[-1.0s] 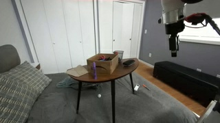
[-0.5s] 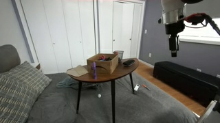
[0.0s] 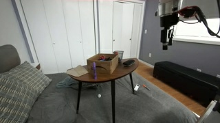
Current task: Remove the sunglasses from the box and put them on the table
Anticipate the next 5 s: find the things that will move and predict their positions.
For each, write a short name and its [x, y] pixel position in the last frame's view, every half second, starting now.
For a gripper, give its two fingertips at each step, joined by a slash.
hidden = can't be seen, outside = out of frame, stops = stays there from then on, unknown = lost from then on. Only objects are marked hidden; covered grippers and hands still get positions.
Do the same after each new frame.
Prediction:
gripper: [170, 45]/[165, 49] [145, 35]/[135, 35] [127, 38]/[116, 36] [123, 42]/[112, 40] [121, 44]/[110, 42] [117, 51]/[106, 49] [112, 55]/[105, 54] [110, 58]/[104, 57] [108, 59]/[104, 59] [106, 59]/[105, 59] [105, 56]/[104, 56]

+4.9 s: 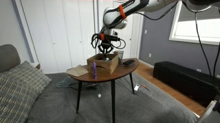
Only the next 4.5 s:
black sunglasses: [105, 57] [110, 56] [115, 56] [120, 55] [122, 60] [123, 65] [123, 68] stops
gripper: [105, 57]/[104, 57] [108, 50]/[107, 49] [117, 49]/[117, 48] [123, 53]/[122, 53] [125, 59]/[124, 58] [125, 65]/[124, 65] [125, 67]/[124, 67] [126, 67]/[122, 65] [127, 64]/[120, 61] [135, 50]/[124, 48]

